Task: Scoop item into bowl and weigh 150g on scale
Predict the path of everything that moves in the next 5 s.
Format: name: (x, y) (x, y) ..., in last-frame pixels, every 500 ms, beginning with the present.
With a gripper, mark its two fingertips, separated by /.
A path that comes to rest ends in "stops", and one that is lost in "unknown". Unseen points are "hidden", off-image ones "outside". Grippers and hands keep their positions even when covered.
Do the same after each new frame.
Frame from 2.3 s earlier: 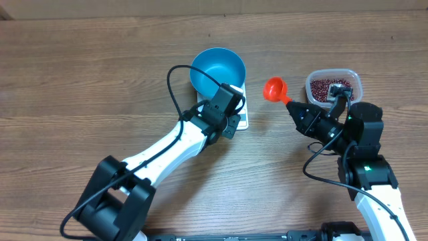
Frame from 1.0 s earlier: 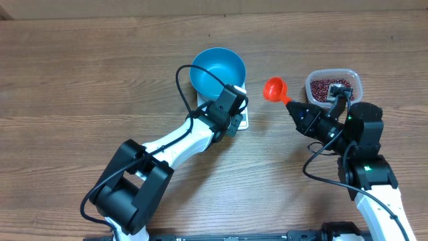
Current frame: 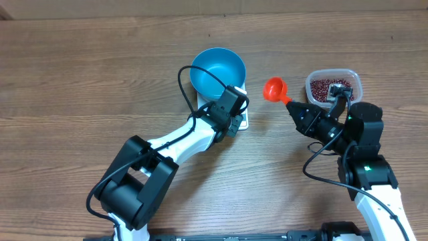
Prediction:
orange measuring scoop: (278, 92) (278, 92) (278, 92) (278, 92) (278, 93) (278, 94) (278, 95) (280, 96) (292, 103) (330, 88) (354, 88)
robot's left gripper: (227, 115)/(227, 115) (225, 118)/(226, 118) (205, 113)/(231, 126) (190, 114)/(221, 128) (172, 113)/(205, 130) stops
robot's right gripper: (291, 104)/(291, 104) (291, 104)/(291, 104) (290, 104)/(291, 104) (290, 104)/(290, 104) (290, 105)/(290, 105) (290, 105)/(290, 105) (290, 105)/(290, 105) (290, 107)/(290, 107) (307, 111)/(307, 111) (340, 88)/(340, 88) (361, 85)/(361, 85)

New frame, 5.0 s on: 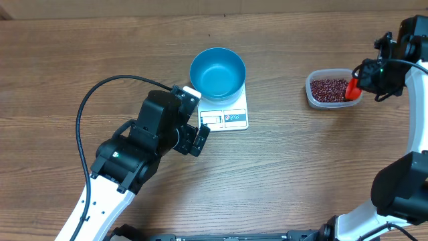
orange measuring scoop: (354, 88) (352, 81) (345, 84) (338, 87) (330, 90) stops
robot's right gripper: (361, 85)/(361, 85) (360, 82)/(360, 82) (351, 89)/(351, 89) (336, 95)/(336, 95) (328, 99)/(328, 99) (332, 99)/(332, 99) (329, 99)/(329, 99) (332, 102)/(332, 102) (334, 104)/(334, 104) (338, 105)/(338, 105) (339, 105)/(339, 105)

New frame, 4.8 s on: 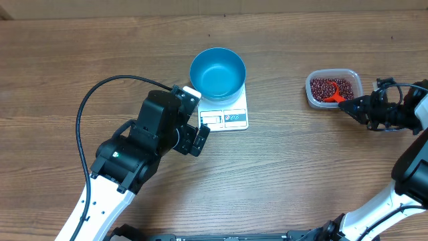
orange measuring scoop: (330, 92) (331, 92) (333, 91) (337, 87) (345, 82) (347, 77) (332, 72) (304, 70) (281, 72) (271, 71) (264, 68)
scoopful of red beans: (326, 89) (328, 88) (330, 88) (334, 84) (341, 78) (343, 73) (328, 68) (300, 67) (277, 69) (267, 68) (260, 66)
robot's right gripper: (340, 106)/(340, 106) (339, 104)/(339, 104) (343, 104)/(343, 104) (355, 103)/(355, 103) (359, 98)/(359, 98) (360, 95)/(360, 95) (348, 88)/(348, 88) (314, 86)/(314, 86) (299, 88)/(299, 88) (287, 85)/(287, 85) (283, 81)/(283, 81)

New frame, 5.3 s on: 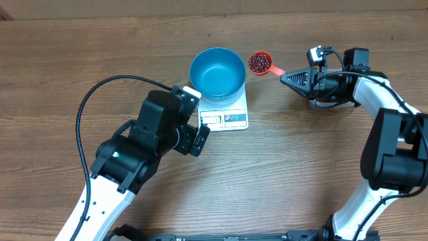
orange measuring scoop: (263, 65) (249, 64) (235, 63) (229, 61) (230, 60) (231, 58) (233, 58) (233, 59) (242, 60) (290, 72) (339, 85)
scoopful of red beans: (259, 63) (245, 62) (231, 61) (225, 60) (225, 62) (221, 72) (219, 78) (219, 82) stops
robot's right gripper: (283, 78)/(283, 78) (268, 75)/(268, 75) (252, 74)/(252, 74) (251, 73)/(251, 73) (251, 72)/(251, 72) (253, 69)/(253, 69) (255, 67)/(255, 67) (255, 67)/(255, 67) (263, 59)/(263, 59) (340, 61)/(341, 61) (348, 100)/(348, 100)

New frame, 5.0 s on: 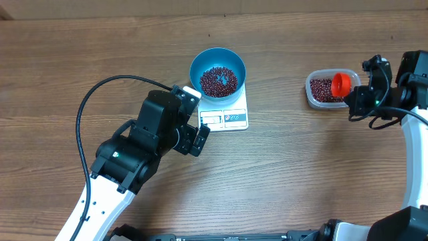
orange measuring scoop: (342, 86) (335, 93) (334, 90) (333, 92) (333, 92) (334, 90) (335, 89) (334, 89) (333, 88) (332, 87) (328, 90)
robot's right gripper: (347, 100)/(348, 100) (340, 105)/(340, 106) (339, 100)/(342, 100) (340, 97)/(343, 97) (341, 95)/(344, 95) (341, 93)/(345, 92) (341, 92)/(345, 92) (342, 91)/(344, 91) (342, 90)/(344, 90) (341, 91)/(341, 91) (337, 91)/(345, 91)

